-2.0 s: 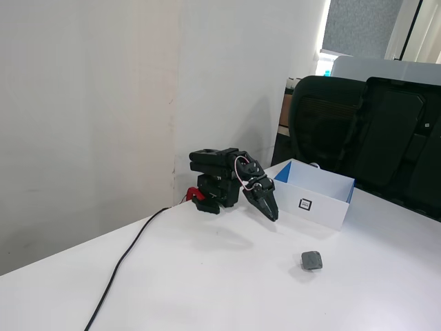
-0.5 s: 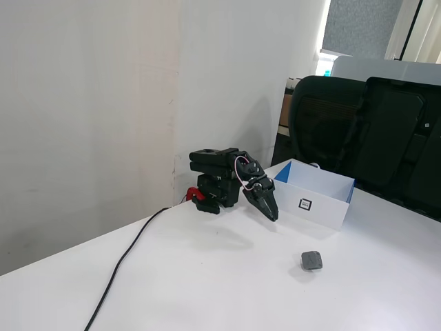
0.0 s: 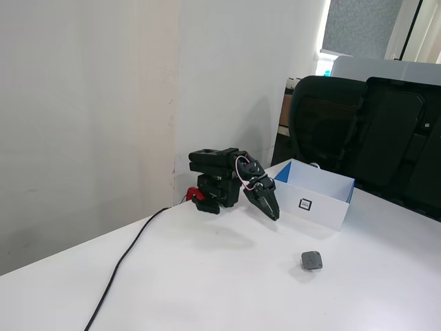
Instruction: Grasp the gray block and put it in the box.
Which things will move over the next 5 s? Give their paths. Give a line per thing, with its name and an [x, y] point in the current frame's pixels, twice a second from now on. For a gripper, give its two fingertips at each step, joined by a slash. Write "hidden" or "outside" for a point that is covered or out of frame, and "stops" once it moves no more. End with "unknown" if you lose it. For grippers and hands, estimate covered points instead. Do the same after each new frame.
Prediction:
black gripper: [275, 220]/[278, 219] [276, 220]/[278, 218] [274, 220]/[277, 219] [269, 222]/[271, 222] [266, 219]/[268, 221] [268, 214]/[271, 216] [273, 221]/[276, 219] [284, 225]/[285, 227] [291, 221]/[293, 224] [289, 221]/[289, 226] [290, 229]/[288, 237]

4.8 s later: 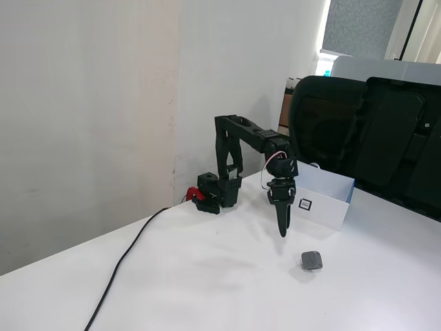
gray block: [311, 261] [311, 261] [311, 261] [311, 261] [311, 261] [311, 261] [311, 261] [311, 261] [312, 261] [322, 266] [329, 269]
black gripper: [287, 228]/[283, 237] [294, 230]/[294, 239] [296, 230]/[290, 241] [301, 233]/[295, 244] [297, 239]/[288, 251] [299, 248]/[291, 261] [308, 247]/[306, 261] [309, 249]/[309, 263] [309, 258]/[309, 274] [315, 266]/[317, 279] [319, 270]/[321, 280]

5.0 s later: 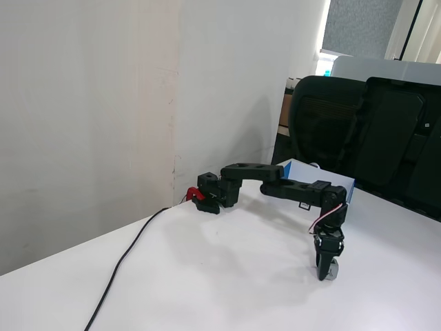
gray block: [329, 269] [325, 248] [321, 224] [317, 201] [315, 180] [310, 166] hidden hidden hidden hidden hidden
black gripper: [319, 270]/[321, 280] [315, 248]/[317, 258] [310, 226]/[316, 235] [307, 203]/[316, 211] [305, 184]/[318, 189] [301, 171]/[315, 174] [299, 167]/[322, 168] [299, 168]/[333, 165] [301, 173]/[307, 174] [307, 183]/[311, 184] [299, 201]/[302, 203]

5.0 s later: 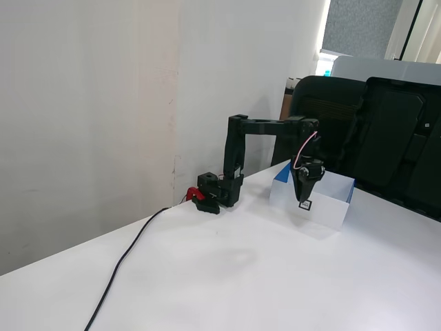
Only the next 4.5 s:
black gripper: [299, 201]/[302, 203] [288, 213]/[291, 214] [278, 226]/[281, 226] [279, 226]/[282, 225] [280, 226]/[283, 224] [282, 222]/[285, 220] [278, 220]/[281, 218] stops

